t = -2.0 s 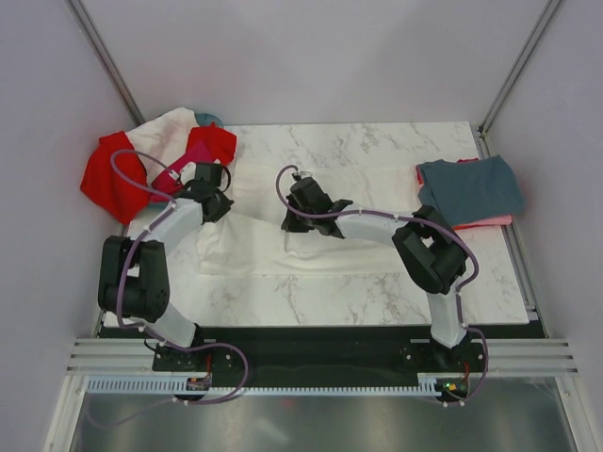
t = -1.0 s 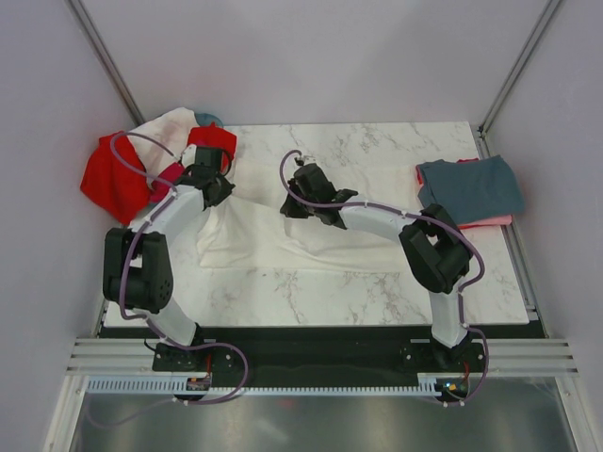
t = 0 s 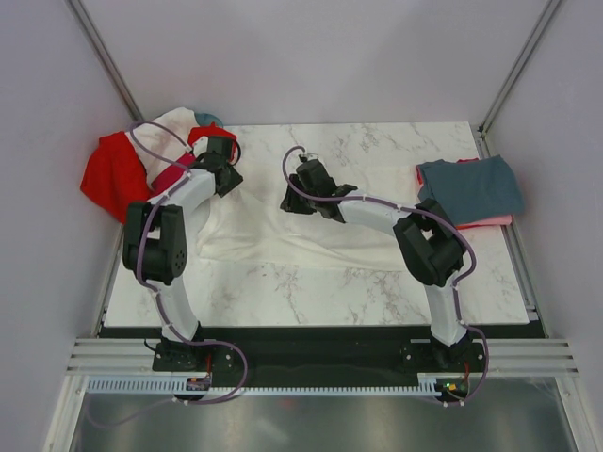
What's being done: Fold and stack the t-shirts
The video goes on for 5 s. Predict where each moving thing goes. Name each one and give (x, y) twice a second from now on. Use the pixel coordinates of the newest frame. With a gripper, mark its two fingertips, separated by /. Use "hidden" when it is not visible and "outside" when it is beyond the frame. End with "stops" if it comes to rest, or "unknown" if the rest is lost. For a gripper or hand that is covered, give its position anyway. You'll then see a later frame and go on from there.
robot's left gripper: (228, 189)/(235, 183) (235, 188)/(249, 179) (244, 218)/(257, 210) (238, 242)/(250, 233) (233, 243)/(244, 234) (233, 243)/(243, 234) (232, 245)/(243, 235) (232, 245)/(243, 236) (230, 246)/(242, 236) (219, 247)/(230, 236) (212, 264)/(220, 254)
robot's right gripper: (283, 206)/(291, 207) (337, 206)/(346, 208) (417, 222)/(427, 226) (419, 232)/(429, 236) (412, 232)/(422, 236) (414, 236)/(414, 236) (425, 226)/(425, 226) (430, 225)/(430, 225) (422, 223)/(435, 231) (428, 240)/(438, 248) (421, 263)/(421, 263)

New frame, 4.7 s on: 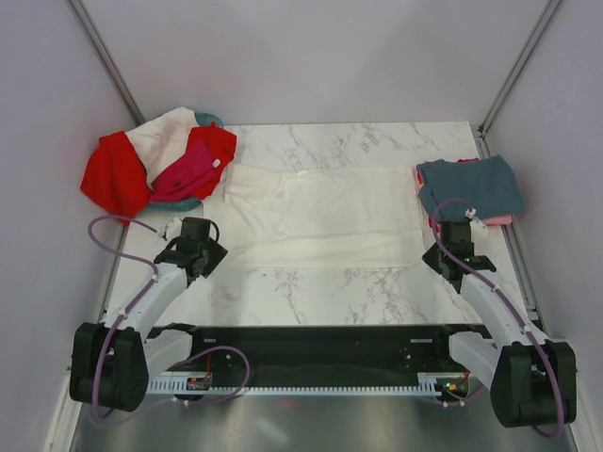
white t-shirt: (318, 218) (318, 218) (318, 218) (313, 228) stops
robot's left gripper: (214, 264)/(222, 253) (213, 255)/(221, 245) (215, 260)/(221, 250) (206, 281)/(211, 270) (204, 219)/(213, 207) (217, 208)/(229, 196) (216, 210)/(224, 200) (221, 210)/(224, 207) (222, 206)/(222, 206) (224, 184)/(224, 184) (225, 169)/(225, 169)
robot's right gripper: (427, 257)/(429, 258) (419, 260)/(419, 260) (422, 256)/(422, 256) (434, 278)/(434, 278) (420, 220)/(428, 227) (408, 199)/(417, 206) (404, 194)/(413, 201) (405, 194)/(415, 201) (406, 195)/(416, 202) (407, 179)/(416, 186) (406, 171)/(417, 177)

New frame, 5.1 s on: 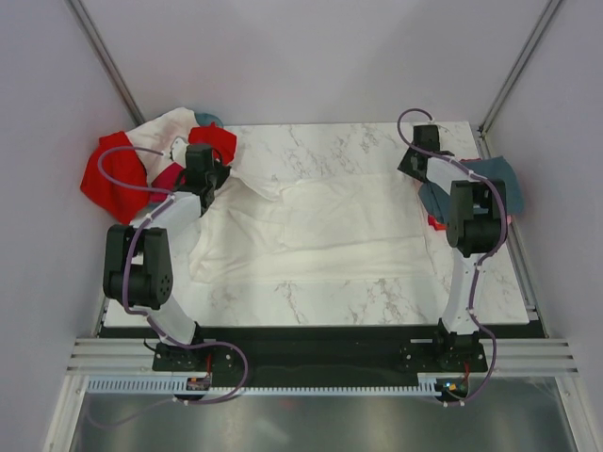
white t-shirt: (313, 228) (313, 228) (312, 226) (312, 224) (312, 230) (312, 236) (312, 241) stops
robot's left gripper: (226, 167)/(226, 167) (226, 165)/(226, 165) (224, 156)/(224, 156) (219, 150)/(219, 150) (217, 162)/(217, 162) (211, 182)/(211, 182) (206, 200)/(206, 200) (204, 209)/(204, 209) (204, 219)/(204, 219) (209, 239)/(209, 239) (210, 249)/(210, 249)
robot's right gripper: (406, 170)/(417, 176) (408, 173)/(411, 174) (410, 169)/(410, 169) (414, 171)/(414, 171) (417, 183)/(417, 183) (420, 193)/(420, 193) (420, 208)/(420, 208) (420, 215)/(420, 215) (422, 217)/(422, 217) (422, 233)/(425, 234) (417, 225)/(427, 231)

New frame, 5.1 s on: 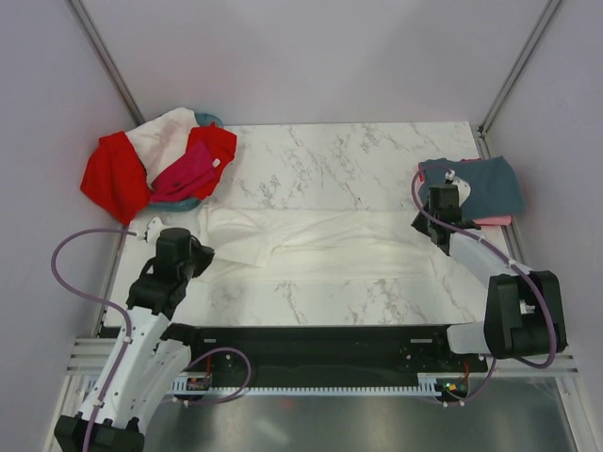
robot's left gripper: (210, 249)/(210, 249) (214, 253)/(214, 253) (218, 266)/(218, 266) (204, 271)/(221, 250) (206, 245)/(216, 232) (204, 237)/(211, 224) (206, 230)/(210, 222) (206, 227)/(208, 223) (205, 226)/(207, 223) (204, 225)/(206, 222) (200, 226)/(204, 218)
robot's right gripper: (417, 221)/(422, 224) (412, 224)/(412, 224) (412, 216)/(412, 216) (396, 211)/(398, 212) (327, 225)/(330, 225) (284, 259)/(290, 260) (272, 259)/(278, 260) (269, 265)/(269, 265) (276, 262)/(276, 262) (287, 262)/(287, 262) (286, 256)/(295, 258)

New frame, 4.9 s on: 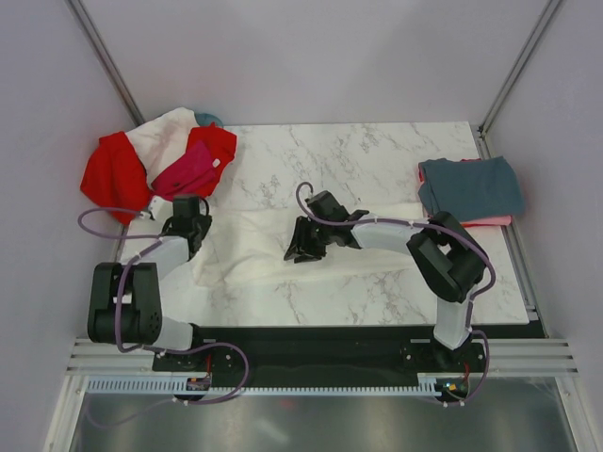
robot's left gripper: (201, 224)/(204, 219) (202, 236)/(213, 218) (213, 236)/(213, 236) (229, 229)/(229, 229) (245, 217)/(245, 217) (280, 186)/(280, 186) (325, 163)/(325, 163) (328, 163)/(335, 159) (303, 150)/(316, 145) (323, 244)/(339, 243) (333, 282)/(348, 283)
robot's right gripper: (286, 258)/(295, 260) (292, 253)/(297, 254) (327, 236)/(328, 236) (386, 244)/(386, 244) (392, 257)/(392, 257) (342, 282)/(342, 282) (296, 275)/(296, 275) (363, 218)/(370, 220) (361, 202)/(369, 207) (349, 167)/(356, 173) (346, 155)/(350, 158)

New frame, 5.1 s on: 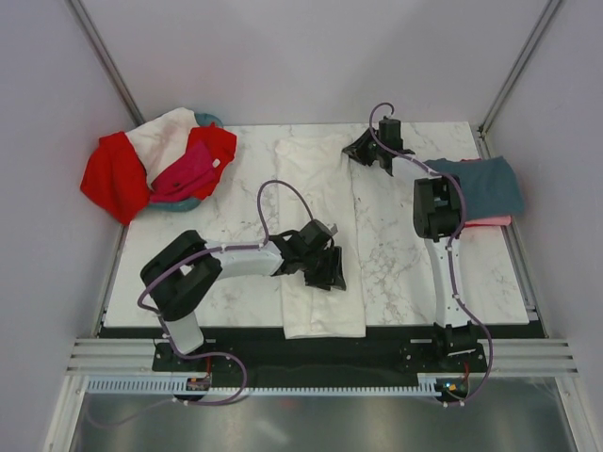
white t-shirt: (320, 237) (322, 238) (326, 226) (326, 225) (326, 225) (326, 225) (326, 225) (326, 225) (327, 224) (328, 218) (329, 204)
robot's left gripper: (331, 288)/(345, 288) (332, 293)/(345, 293) (330, 284)/(351, 284) (284, 237)/(301, 231) (273, 281)/(289, 273) (273, 290)/(287, 284) (278, 307)/(289, 303) (284, 311)/(290, 309) (286, 313)/(286, 313) (288, 309)/(288, 309) (296, 261)/(296, 261)
robot's right gripper: (346, 152)/(349, 155) (345, 146)/(345, 146) (360, 142)/(361, 143) (369, 141)/(376, 150) (367, 213)/(376, 219) (373, 270)/(384, 275) (360, 303)/(371, 306) (361, 314)/(365, 315) (364, 316)/(364, 316) (367, 312)/(367, 312) (364, 256)/(364, 256)

